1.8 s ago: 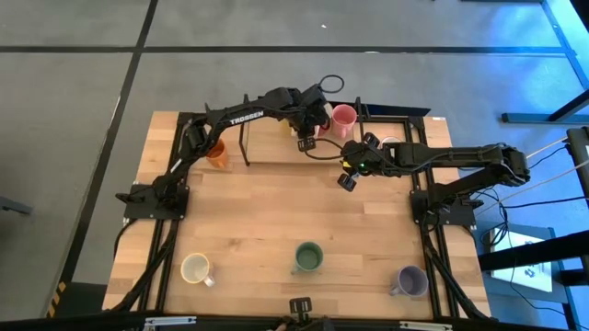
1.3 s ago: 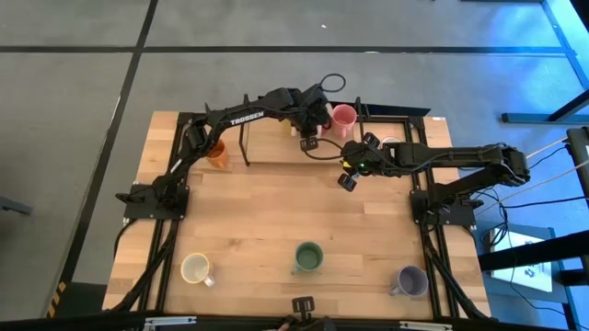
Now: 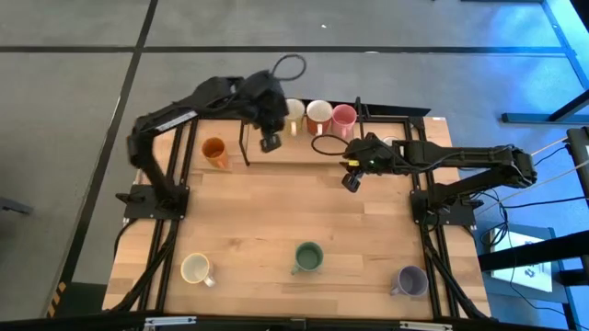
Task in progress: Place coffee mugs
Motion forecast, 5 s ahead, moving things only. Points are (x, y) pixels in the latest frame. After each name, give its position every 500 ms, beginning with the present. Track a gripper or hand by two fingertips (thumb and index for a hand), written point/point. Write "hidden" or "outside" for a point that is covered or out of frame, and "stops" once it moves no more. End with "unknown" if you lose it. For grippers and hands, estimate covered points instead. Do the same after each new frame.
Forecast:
pale pink mug with cream interior: (197, 269) (197, 269) (197, 269) (197, 269) (197, 269) (197, 269) (197, 269) (202, 263) (230, 230) (253, 168) (265, 125)
robot's left gripper: (281, 127)/(282, 130) (253, 158)/(253, 161) (234, 188)/(233, 191) (219, 209)/(217, 218) (200, 227)/(204, 234) (182, 256)/(187, 263) (189, 254)/(194, 261) (196, 253)/(196, 254) (226, 216)/(226, 217) (250, 148)/(250, 149) (256, 106)/(256, 107)
robot's right gripper: (340, 163)/(343, 158) (325, 171)/(327, 166) (299, 189)/(301, 183) (299, 222)/(301, 216) (324, 233)/(325, 227) (330, 236)/(331, 229) (330, 234)/(331, 228) (328, 228)/(329, 222) (331, 202)/(333, 195) (351, 181)/(353, 174) (359, 176)/(361, 170)

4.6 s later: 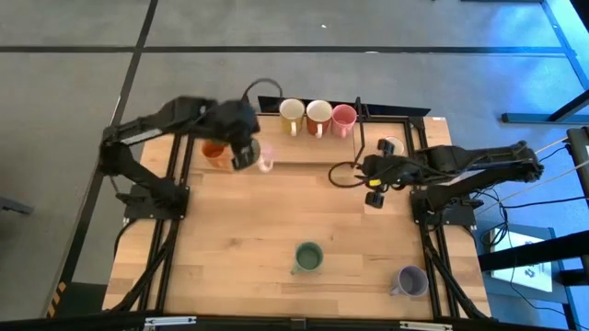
pale pink mug with cream interior: (258, 154) (266, 120) stops
human hand: outside (212, 322)/(214, 307) (217, 318)/(218, 303) (223, 310)/(224, 294) (228, 302)/(230, 284) (230, 297)/(235, 278) (231, 293)/(239, 273) (231, 293)/(241, 271) (227, 300)/(236, 276) outside outside
robot's left gripper: (251, 138)/(251, 139) (257, 101)/(257, 102) (265, 102)/(265, 103) (267, 109)/(267, 110) (269, 111)/(269, 112) (272, 108)/(272, 109) (273, 109)/(272, 113) (270, 103)/(270, 108) (273, 98)/(272, 104) (280, 100)/(280, 105) (275, 138)/(275, 144)

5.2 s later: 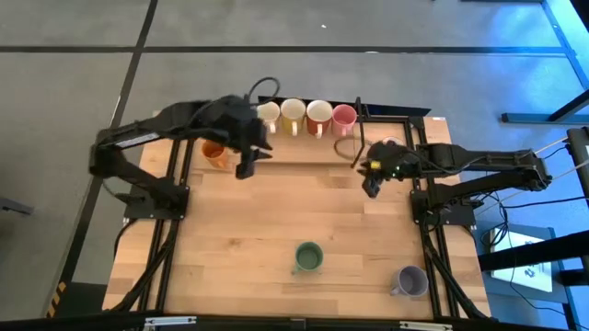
white patterned mug: (390, 152) (390, 152) (390, 152) (391, 153) (393, 154) (377, 166) (356, 172) (347, 158) (346, 151) stops
robot's left gripper: (271, 149)/(271, 155) (247, 153)/(247, 159) (246, 151)/(246, 158) (247, 147)/(248, 153) stops
robot's right gripper: (357, 171)/(360, 166) (379, 150)/(390, 146) (382, 154)/(392, 149) (384, 161)/(390, 157) (390, 158)/(390, 158) (375, 179)/(376, 179) (345, 180)/(346, 180) (339, 163)/(340, 163) (340, 158)/(341, 157) (340, 157)/(341, 154) (340, 152)/(344, 145)

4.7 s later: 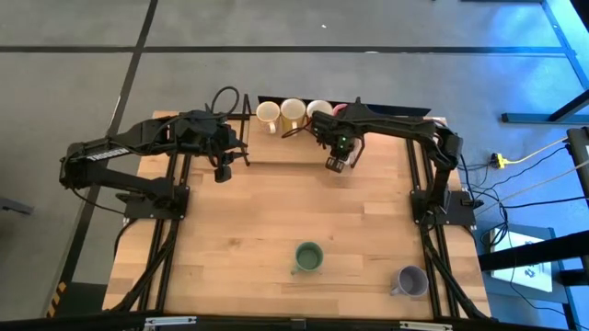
green mug: (308, 257) (308, 257) (308, 257) (308, 257) (308, 257) (308, 257) (308, 257) (308, 256) (307, 254) (307, 252) (311, 226)
robot's left gripper: (247, 147)/(248, 153) (247, 146)/(248, 153) (248, 149)/(248, 156) (257, 165)/(258, 171) (290, 213)/(289, 219) (307, 241)/(308, 247) (310, 244)/(310, 250) (310, 247)/(310, 249) (312, 237)/(312, 243) (307, 237)/(307, 244) (316, 208)/(317, 209)
robot's right gripper: (340, 156)/(342, 152) (340, 152)/(344, 143) (330, 161)/(333, 152) (331, 206)/(333, 195) (363, 253)/(366, 243) (378, 269)/(381, 258) (375, 265)/(378, 255) (374, 264)/(377, 253) (374, 264)/(377, 254) (374, 264)/(377, 253) (376, 257)/(380, 247)

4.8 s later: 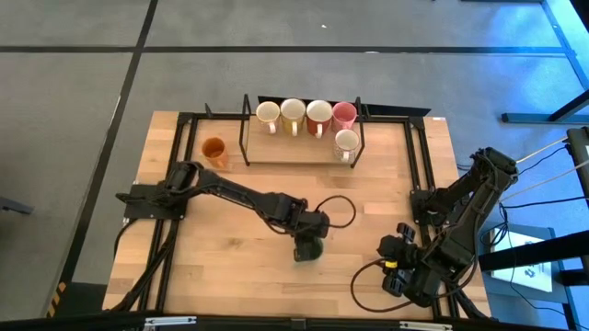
green mug: (309, 248) (315, 193) (320, 148) stops
robot's left gripper: (311, 234)/(311, 235) (319, 165)/(320, 166) (312, 135)/(312, 136) (315, 136)/(316, 136) (314, 138)/(316, 139) (314, 137)/(316, 139) (314, 137)/(315, 138) (314, 137)/(316, 139) (312, 133)/(316, 137) (322, 127)/(326, 133) (320, 200)/(320, 208)
robot's right gripper: (374, 263)/(378, 253) (376, 253)/(381, 243) (377, 248)/(383, 239) (377, 247)/(383, 238) (378, 247)/(383, 238) (378, 247)/(383, 238) (377, 247)/(383, 238) (377, 248)/(382, 239) (377, 248)/(382, 239) (376, 248)/(382, 239) (377, 272)/(380, 262)

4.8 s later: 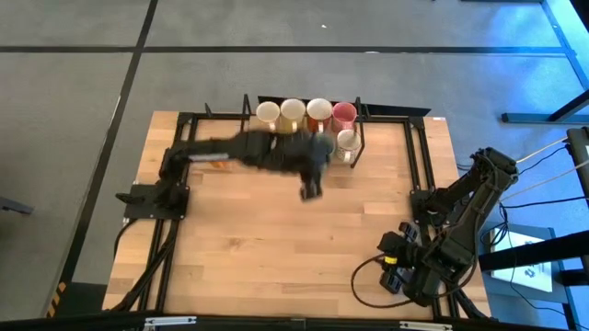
purple mug: (410, 281) (410, 281) (410, 281) (407, 282) (404, 282) hidden (341, 237) (320, 220) (312, 222) stops
robot's left gripper: (320, 162)/(322, 169) (304, 237)/(304, 245) (292, 241)/(293, 249) (292, 242)/(293, 250) (292, 242)/(293, 250) (291, 245)/(291, 252) (276, 241)/(276, 249) (271, 235)/(272, 243) (273, 234)/(274, 242) (293, 223)/(297, 230) (296, 214)/(301, 219)
robot's right gripper: (374, 260)/(378, 249) (390, 279)/(392, 268) (405, 287)/(412, 280) (396, 286)/(405, 281) (396, 280)/(397, 280) (378, 277)/(379, 277) (333, 246)/(333, 246) (316, 232)/(316, 232) (307, 232)/(309, 227) (334, 228)/(338, 219) (355, 236)/(361, 227)

